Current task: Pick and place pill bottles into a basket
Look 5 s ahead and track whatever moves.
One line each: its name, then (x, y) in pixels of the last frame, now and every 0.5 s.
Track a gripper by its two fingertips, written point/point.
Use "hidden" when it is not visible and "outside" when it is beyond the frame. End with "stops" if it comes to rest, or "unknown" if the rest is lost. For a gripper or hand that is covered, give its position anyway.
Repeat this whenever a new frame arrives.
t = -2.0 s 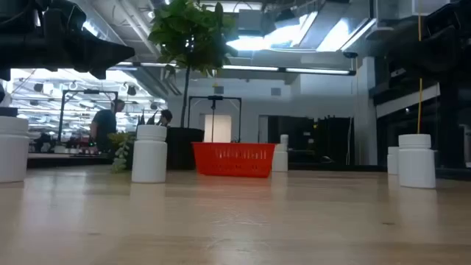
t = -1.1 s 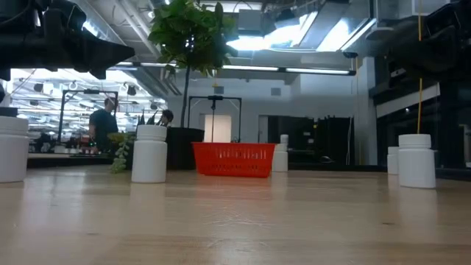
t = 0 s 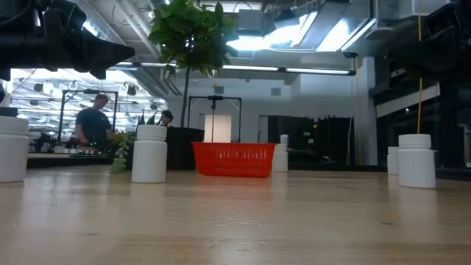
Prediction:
robot's left gripper: (133, 53)/(133, 53) (133, 53)/(133, 53) (133, 53)/(133, 53) (133, 53)/(133, 53) (133, 53)/(133, 53) (133, 53)/(133, 53) (133, 53)/(133, 52) (133, 59)/(133, 59) (134, 61)/(134, 61) (136, 68)/(136, 68) (136, 70)/(136, 70)
robot's right gripper: (388, 56)/(386, 57) (388, 56)/(386, 57) (388, 56)/(386, 57) (388, 56)/(386, 57) (388, 56)/(386, 57) (388, 56)/(386, 57) (388, 56)/(386, 57) (382, 60)/(381, 61) (377, 60)/(376, 61) (359, 80)/(359, 80) (351, 68)/(351, 69)

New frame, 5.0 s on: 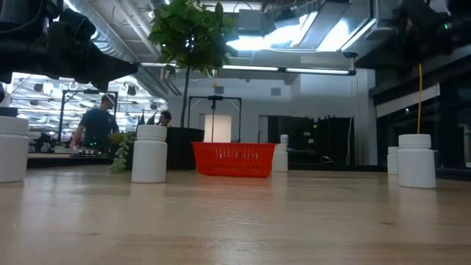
robot's left gripper: (136, 70)/(136, 70) (144, 62)/(144, 62) (166, 68)/(166, 68) (167, 68)/(167, 67) (167, 67)/(167, 67) (169, 63)/(169, 63) stops
robot's right gripper: (351, 68)/(351, 69) (342, 74)/(342, 74) (340, 76)/(341, 77) (381, 91)/(382, 92) (394, 102)/(397, 102) (380, 104)/(398, 103) (378, 121)/(398, 119) (379, 128)/(399, 126) (380, 138)/(400, 137) (383, 146)/(403, 145) (382, 147)/(402, 146)

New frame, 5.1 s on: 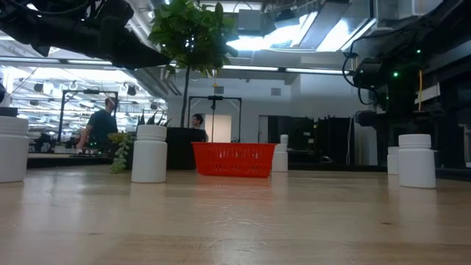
robot's right gripper: (381, 149)/(402, 148) (386, 157)/(407, 156) (384, 156)/(405, 155) (382, 156)/(403, 155) (383, 155)/(403, 154) (380, 147)/(400, 146) (378, 149)/(399, 149) (380, 150)/(399, 149) (381, 150)/(396, 150) (381, 153)/(397, 152) (384, 152)/(396, 152)

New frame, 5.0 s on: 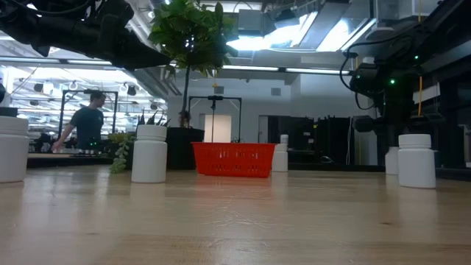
white pill bottle: (394, 160) (387, 160) (356, 150) (324, 134) (299, 111) (278, 88) (258, 101) (258, 116) (258, 127) (258, 138) (258, 145)
robot's right gripper: (384, 152)/(396, 152) (376, 153)/(387, 152) (350, 142)/(358, 142) (315, 123)/(321, 125) (295, 99)/(299, 102) (277, 76)/(281, 80) (258, 88)/(260, 91) (259, 109)/(261, 110) (256, 124)/(258, 125) (255, 129)/(258, 129) (258, 135)/(260, 135)

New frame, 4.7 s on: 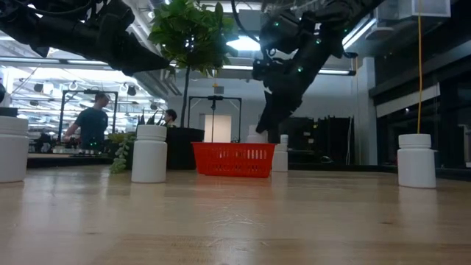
white pill bottle: (258, 143) (259, 147) (261, 150) (261, 151) (261, 151) (261, 153) stops
robot's right gripper: (257, 134)/(259, 134) (258, 135)/(260, 136) (260, 142)/(263, 142) (261, 142)/(263, 142) (261, 142)/(263, 142) (260, 144)/(262, 144) (261, 146)/(264, 146) (262, 147)/(265, 147) (257, 130)/(260, 131) (250, 113)/(251, 113) (262, 109)/(264, 108)

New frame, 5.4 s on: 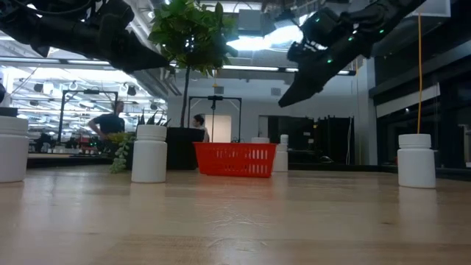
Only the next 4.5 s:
robot's left gripper: (169, 63)/(168, 63) (169, 61)/(169, 61) (167, 68)/(168, 67) (167, 69)/(168, 68) (167, 68)/(168, 67) (166, 73)/(166, 72) stops
robot's right gripper: (278, 105)/(279, 107) (290, 119)/(292, 119) (287, 118)/(291, 120) (281, 129)/(286, 131) (278, 144)/(284, 144) (277, 144)/(284, 144) (276, 145)/(283, 145) (275, 146)/(282, 146) (272, 149)/(279, 149) (274, 149)/(279, 149)

